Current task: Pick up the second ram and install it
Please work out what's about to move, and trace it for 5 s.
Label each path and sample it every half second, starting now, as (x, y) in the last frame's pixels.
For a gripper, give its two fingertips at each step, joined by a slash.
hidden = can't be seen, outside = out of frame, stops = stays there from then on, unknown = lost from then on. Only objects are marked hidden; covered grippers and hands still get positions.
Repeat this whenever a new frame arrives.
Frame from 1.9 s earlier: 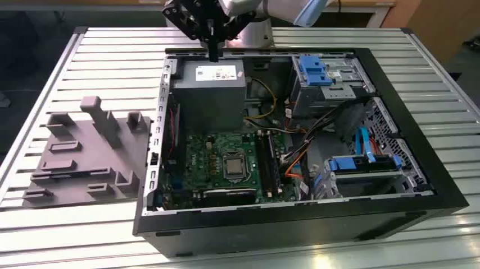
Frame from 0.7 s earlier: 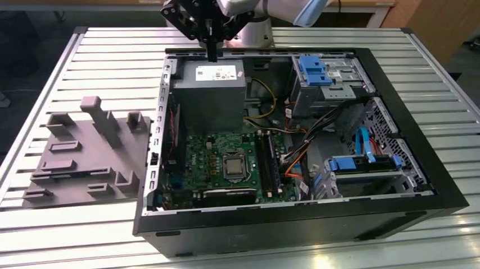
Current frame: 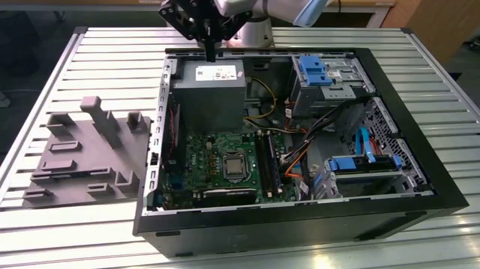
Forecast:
gripper: (213, 63)/(212, 63) (211, 63)/(211, 63) (210, 63)/(210, 63) (209, 63)/(208, 63) (208, 63)/(207, 63) (206, 63)/(206, 63) (205, 63)/(205, 63) (204, 63)/(204, 63) stops

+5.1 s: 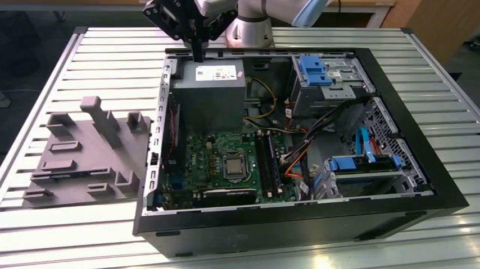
gripper: (201, 63)/(200, 63) (199, 63)/(199, 63) (198, 63)/(198, 63) (197, 63)/(197, 63) (196, 63)/(196, 63) (195, 63)/(195, 63) (194, 63)/(194, 63) stops

